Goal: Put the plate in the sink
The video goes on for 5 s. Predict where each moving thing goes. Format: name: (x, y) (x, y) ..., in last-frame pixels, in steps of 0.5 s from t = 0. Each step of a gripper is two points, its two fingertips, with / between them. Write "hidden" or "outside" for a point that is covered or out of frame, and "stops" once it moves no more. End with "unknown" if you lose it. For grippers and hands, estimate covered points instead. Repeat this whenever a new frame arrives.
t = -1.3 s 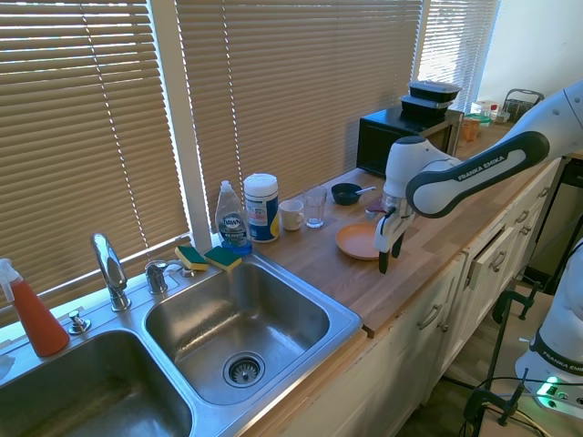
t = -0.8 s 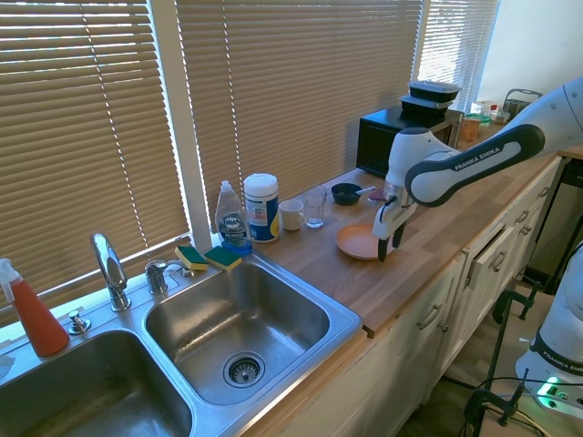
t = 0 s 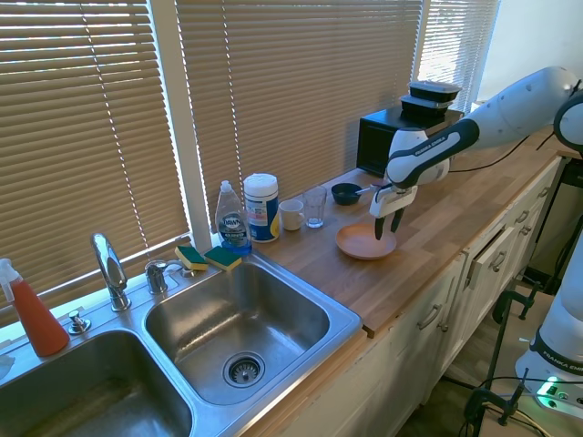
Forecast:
orange plate: (365, 241) (364, 242) (363, 243) (361, 246) (359, 250) (352, 248) (335, 244) (304, 262) (257, 297) (233, 347) (232, 361)
robot gripper: (378, 239)/(393, 232) (374, 239)/(388, 232) (371, 240)/(384, 233) (371, 241)/(380, 236) (371, 242)/(376, 239) (366, 239)/(369, 237) (350, 234)/(353, 231) (320, 248)/(324, 245) (276, 275)/(280, 271) (251, 321)/(255, 317) (243, 330)/(249, 325)

